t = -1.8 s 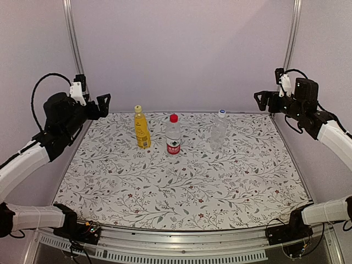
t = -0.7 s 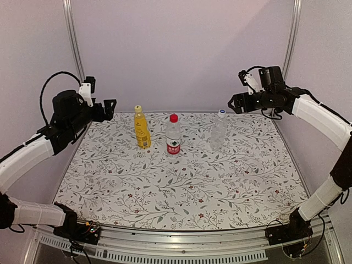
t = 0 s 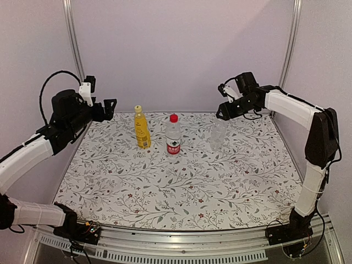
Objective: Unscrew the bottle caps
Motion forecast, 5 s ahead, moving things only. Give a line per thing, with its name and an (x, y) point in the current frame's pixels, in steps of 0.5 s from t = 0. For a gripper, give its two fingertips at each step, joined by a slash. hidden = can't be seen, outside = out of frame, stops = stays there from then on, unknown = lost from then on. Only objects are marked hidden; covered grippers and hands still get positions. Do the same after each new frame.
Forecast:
clear unlabeled plastic bottle: (218, 132) (198, 136) (178, 139) (165, 137) (157, 131) (156, 128) (156, 125) (157, 122) (157, 122) (157, 122) (160, 129)
white bottle cap with blue top: (222, 113) (206, 112) (190, 110) (180, 107) (175, 101) (170, 98) (167, 94) (166, 90) (166, 90) (166, 90) (168, 94)
robot's left gripper: (95, 99)/(116, 101) (97, 99)/(117, 102) (124, 98)/(139, 113) (150, 117)/(155, 141) (160, 128)/(163, 144) (158, 127)/(163, 138) (158, 124)/(164, 133) stops
robot's right gripper: (216, 116)/(224, 114) (216, 117)/(221, 116) (188, 121)/(191, 117) (176, 108)/(177, 104) (172, 105)/(173, 102) (168, 104)/(175, 97) (167, 82)/(175, 81) (162, 86)/(168, 85) (160, 90)/(165, 89) stops

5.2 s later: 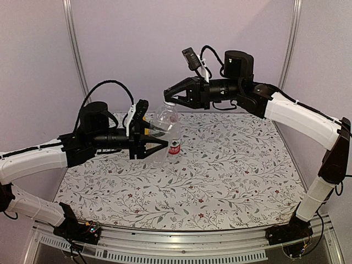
clear unlabeled plastic bottle: (162, 134) (166, 145) (162, 127) (156, 121) (157, 124) (162, 138) (164, 143) (162, 126) (158, 123) stops
white bottle cap with blue top: (170, 98) (178, 110) (171, 97) (162, 90) (164, 92) (171, 103) (175, 107) (170, 93) (165, 91) stops
robot's left gripper: (165, 134)/(168, 145) (172, 145)/(171, 155) (162, 129)/(168, 137) (155, 122)/(163, 129) (155, 122)/(163, 129) (165, 135)/(167, 146) (170, 144)/(167, 155) (163, 127)/(169, 135) (157, 124)/(165, 130) stops
robot's right gripper: (166, 97)/(165, 95) (182, 112)/(173, 100) (174, 80)/(182, 77) (159, 78)/(172, 78) (157, 88)/(163, 88) (168, 99)/(166, 96) (184, 111)/(170, 98) (174, 78)/(179, 75) (161, 74)/(173, 74) (158, 86)/(166, 86) (157, 88)/(163, 88)

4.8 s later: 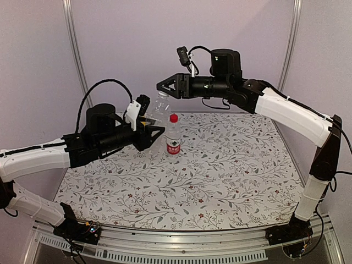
clear unlabeled plastic bottle: (156, 122) (156, 122) (162, 139) (163, 137) (157, 124) (152, 119) (151, 119) (151, 119) (159, 130) (164, 142) (160, 132)
white bottle cap with blue top: (163, 90) (163, 90) (171, 104) (173, 100) (165, 91) (160, 88) (159, 88) (158, 88) (168, 96) (175, 106) (170, 97)
robot's left gripper: (155, 123)/(164, 130) (155, 123)/(164, 130) (165, 139)/(167, 149) (167, 138)/(168, 149) (159, 125)/(165, 133) (152, 121)/(160, 128) (150, 121)/(159, 127) (150, 121)/(159, 127) (160, 129)/(166, 139) (168, 142)/(167, 153) (165, 132)/(168, 141)
robot's right gripper: (157, 87)/(164, 87) (158, 87)/(162, 87) (168, 104)/(165, 100) (174, 112)/(166, 97) (174, 81)/(181, 73) (160, 75)/(173, 75) (153, 85)/(162, 84) (153, 87)/(160, 86) (164, 95)/(164, 93) (176, 108)/(170, 102) (172, 104)/(169, 92)

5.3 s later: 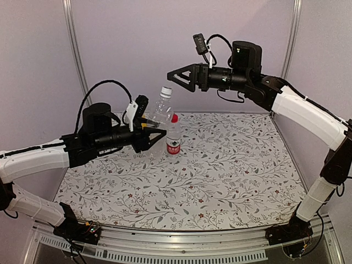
clear unlabeled plastic bottle: (157, 124) (156, 123) (155, 122) (155, 122) (155, 122) (161, 137) (165, 144) (165, 139) (160, 128) (156, 124) (156, 123)
white bottle cap with blue top: (166, 91) (164, 91) (162, 90) (162, 90) (161, 89) (168, 100) (173, 106) (173, 101) (167, 95) (162, 91) (162, 90)
robot's left gripper: (159, 125)/(166, 133) (155, 124)/(163, 131) (154, 123)/(162, 130) (154, 123)/(162, 130) (154, 123)/(162, 130) (165, 137)/(167, 148) (170, 147)/(166, 158) (168, 138)/(169, 148) (162, 129)/(167, 137) (155, 125)/(163, 132) (155, 124)/(163, 132)
robot's right gripper: (168, 77)/(177, 74) (156, 83)/(167, 83) (157, 87)/(164, 86) (157, 87)/(163, 87) (157, 88)/(161, 88) (166, 101)/(163, 97) (174, 110)/(168, 105) (172, 108)/(165, 99) (170, 91)/(173, 82) (162, 80)/(172, 79) (156, 89)/(163, 88)

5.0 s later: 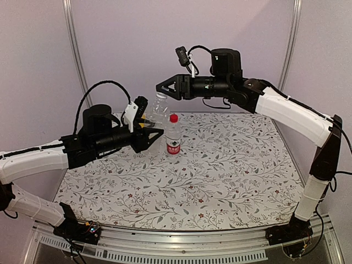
clear unlabeled plastic bottle: (156, 123) (156, 123) (158, 130) (164, 145) (164, 140) (160, 130) (155, 122) (154, 120) (153, 120) (157, 129) (162, 142)
white bottle cap with blue top: (162, 90) (162, 90) (165, 95) (173, 105) (174, 103) (168, 95) (161, 89) (159, 88) (159, 87) (165, 93) (173, 104)
robot's left gripper: (155, 124)/(163, 132) (155, 124)/(163, 131) (159, 128)/(165, 136) (170, 147)/(166, 158) (168, 140)/(168, 150) (162, 129)/(167, 137) (155, 123)/(162, 130) (153, 122)/(160, 128) (152, 122)/(160, 128) (158, 126)/(163, 135) (168, 146)/(165, 157)
robot's right gripper: (156, 89)/(163, 88) (156, 90)/(160, 89) (158, 92)/(160, 90) (175, 108)/(169, 103) (172, 105)/(165, 96) (168, 92)/(170, 84) (160, 79)/(170, 78) (154, 87)/(162, 86) (154, 87)/(159, 87) (159, 91)/(160, 89) (176, 108)/(170, 103)

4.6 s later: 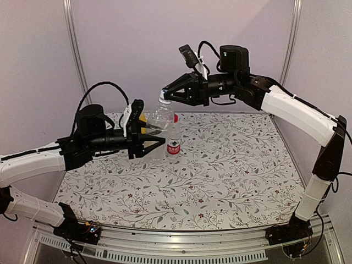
clear unlabeled plastic bottle: (158, 131) (163, 145) (163, 145) (163, 148) (163, 144) (159, 135) (154, 124) (149, 114) (149, 114) (150, 115) (155, 122)
white bottle cap with blue top: (166, 95) (174, 106) (174, 106) (176, 102) (182, 89) (195, 105) (208, 134) (221, 161) (222, 164) stops
robot's left gripper: (162, 131)/(165, 141) (168, 146)/(164, 158) (168, 146)/(164, 157) (170, 150)/(164, 160) (169, 149)/(163, 159) (157, 121)/(159, 132) (151, 114)/(157, 123) (151, 115)/(157, 124) (151, 115)/(157, 124) (151, 115)/(157, 124) (156, 122)/(162, 132)
robot's right gripper: (165, 96)/(164, 92) (176, 108)/(170, 103) (176, 107)/(170, 103) (178, 107)/(172, 102) (177, 90)/(174, 87) (203, 108)/(207, 106) (220, 144)/(225, 143) (219, 158)/(224, 157) (220, 163)/(225, 161) (217, 165)/(228, 162) (202, 132)/(217, 126)

